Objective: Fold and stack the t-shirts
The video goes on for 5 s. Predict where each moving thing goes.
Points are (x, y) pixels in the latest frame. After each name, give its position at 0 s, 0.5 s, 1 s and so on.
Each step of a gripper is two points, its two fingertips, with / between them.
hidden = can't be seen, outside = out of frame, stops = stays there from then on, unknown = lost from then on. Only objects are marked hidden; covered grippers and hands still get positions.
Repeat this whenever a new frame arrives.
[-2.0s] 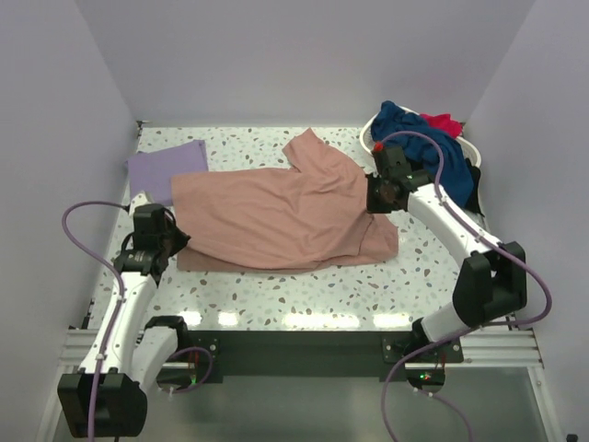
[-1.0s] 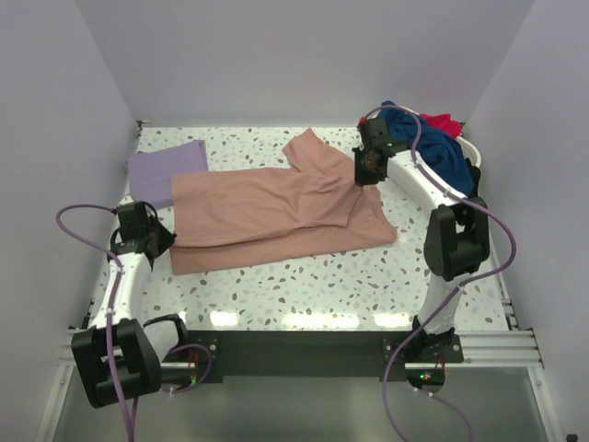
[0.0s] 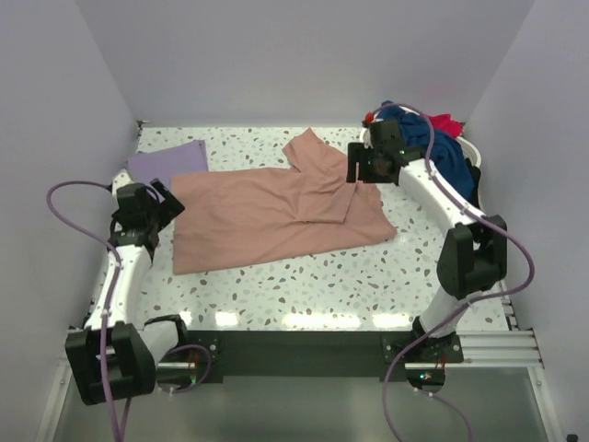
dusty pink t-shirt: (283, 210) (283, 210) (283, 210) (283, 209) (283, 209) (283, 210) (283, 210) (283, 209) (289, 216) (293, 222) (293, 224)
robot's left gripper: (153, 223)/(178, 203) (200, 244)/(227, 233) (224, 243)/(252, 237) (243, 240)/(271, 236) (245, 239)/(271, 233) (238, 245)/(265, 239) (218, 245)/(247, 238) (218, 245)/(246, 238) (226, 247)/(253, 240) (220, 266)/(249, 258) (229, 243)/(258, 237)
robot's right gripper: (348, 180)/(370, 179) (334, 214)/(347, 214) (335, 221)/(345, 221) (337, 215)/(338, 215) (311, 181)/(313, 181) (300, 190)/(323, 188) (342, 200)/(367, 201) (360, 227)/(385, 230) (366, 237)/(391, 241) (383, 243)/(412, 249) (361, 226)/(389, 227)

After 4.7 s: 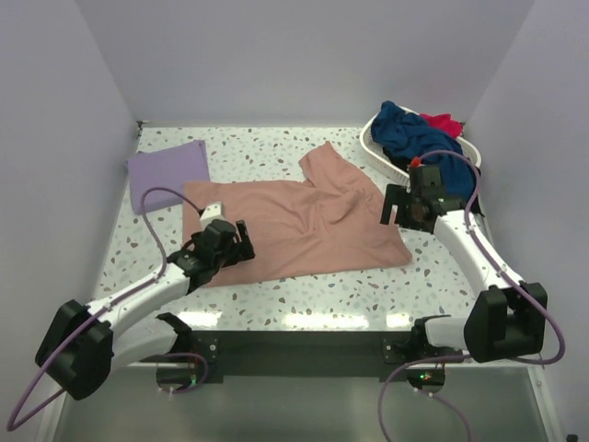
dusty pink t-shirt: (293, 224) (293, 224) (293, 224) (293, 235) (293, 239) (293, 239) (294, 248) (296, 261) stops
robot's left gripper: (222, 254)/(251, 246) (228, 242)/(256, 236) (224, 246)/(252, 239) (222, 259)/(250, 251) (223, 231)/(253, 224) (233, 234)/(261, 230) (230, 247)/(258, 243) (223, 260)/(252, 256) (186, 211)/(215, 199) (177, 218)/(200, 207) (182, 218)/(201, 209)
robot's right gripper: (383, 221)/(413, 226) (348, 233)/(376, 232) (352, 248)/(380, 247) (357, 261)/(385, 260) (349, 225)/(378, 225) (345, 238)/(372, 238) (350, 250)/(377, 251) (354, 268)/(382, 270) (353, 244)/(382, 244) (353, 256)/(381, 256) (353, 257)/(382, 257)

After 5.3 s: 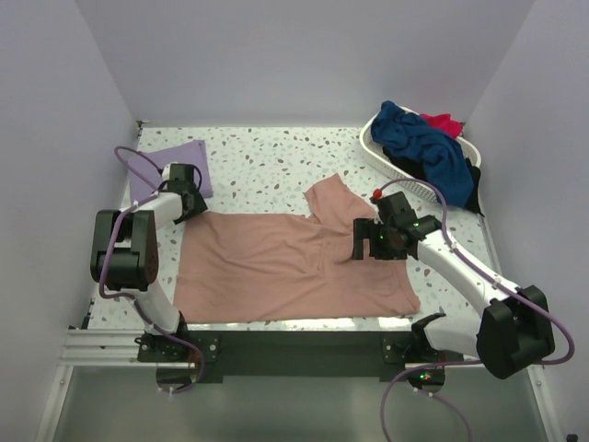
dusty pink t-shirt: (296, 261) (296, 261) (296, 261) (296, 261) (296, 261) (296, 261) (297, 259) (297, 261) (296, 271) (295, 275) (294, 277)
robot's left gripper: (183, 217)/(198, 209) (187, 212)/(193, 209) (190, 210)/(190, 210) (191, 210)/(191, 210) (193, 210)/(193, 210) (192, 208)/(192, 208) (187, 200)/(187, 200) (183, 213)/(183, 213) (178, 221)/(178, 221) (173, 231)/(173, 231) (168, 243)/(170, 241)
robot's right gripper: (353, 257)/(382, 257) (352, 256)/(380, 255) (331, 196)/(358, 194) (327, 179)/(350, 177) (331, 179)/(343, 178) (337, 176)/(337, 176) (351, 168)/(351, 168) (370, 191)/(370, 191) (388, 227)/(388, 227) (394, 245)/(394, 245) (396, 250)/(397, 250)

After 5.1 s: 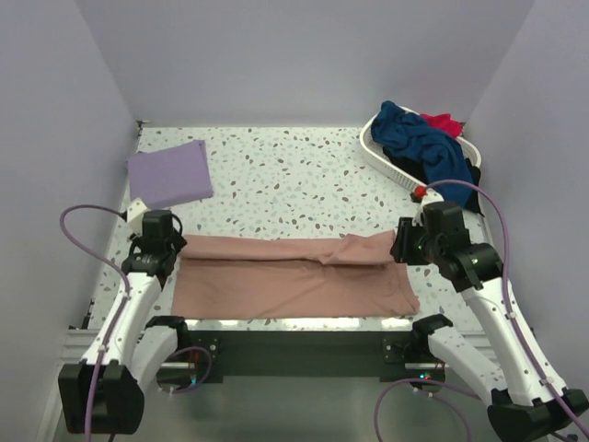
robot's left gripper: (162, 247)/(174, 238) (164, 242)/(190, 222) (184, 243)/(209, 227) (188, 240)/(214, 225) (188, 238)/(214, 223) (188, 238)/(214, 224) (188, 237)/(214, 224) (188, 237)/(214, 224) (188, 237)/(214, 224) (185, 237)/(212, 224) (196, 228)/(224, 218)
robot's right gripper: (391, 250)/(403, 250) (371, 243)/(391, 242) (342, 242)/(358, 240) (340, 248)/(353, 247) (346, 255)/(346, 255) (343, 277)/(343, 277) (328, 301)/(338, 299) (327, 275)/(348, 271) (353, 285)/(372, 283) (357, 272)/(378, 272) (372, 246)/(388, 249)

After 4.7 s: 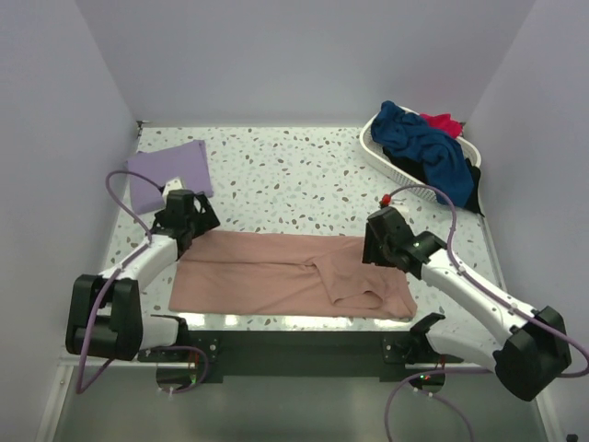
dusty pink t-shirt: (293, 274) (295, 269) (296, 263) (294, 254) (290, 246) (291, 246) (290, 242) (288, 238) stops
robot's left gripper: (185, 231)/(213, 218) (202, 237)/(229, 227) (203, 236)/(230, 227) (202, 242)/(229, 232) (207, 245)/(235, 237) (222, 251)/(251, 246) (224, 260)/(252, 253) (238, 274)/(265, 266) (262, 278)/(288, 274) (257, 276)/(285, 272) (256, 284)/(283, 280)
robot's right gripper: (366, 256)/(385, 257) (378, 245)/(389, 247) (374, 246)/(385, 248) (353, 192)/(364, 194) (342, 181)/(362, 183) (338, 214)/(358, 216) (330, 207)/(350, 208) (308, 179)/(327, 180) (294, 170)/(314, 171) (287, 166)/(310, 163) (289, 207)/(311, 205)

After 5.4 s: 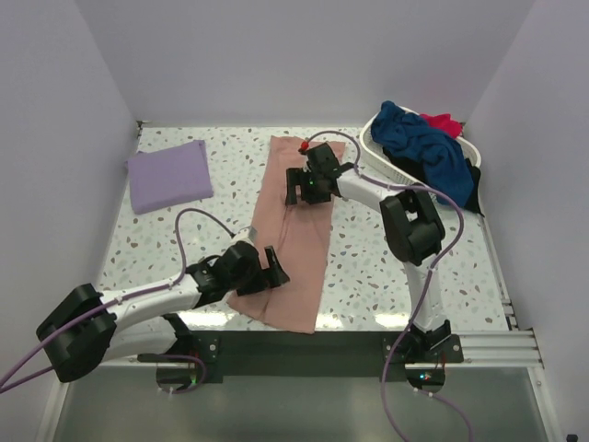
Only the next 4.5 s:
robot's left gripper: (262, 286)/(288, 279) (267, 285)/(292, 277) (250, 275)/(279, 269) (225, 289)/(256, 283) (222, 297)/(253, 291) (221, 299)/(252, 293) (224, 300)/(250, 295) (237, 304)/(258, 299) (245, 309)/(256, 307) (250, 313)/(250, 313)
robot's right gripper: (287, 204)/(310, 202) (286, 196)/(308, 194) (292, 189)/(316, 185) (313, 285)/(339, 278) (315, 310)/(338, 306) (312, 313)/(324, 312) (323, 316)/(331, 315) (326, 317)/(334, 316) stops

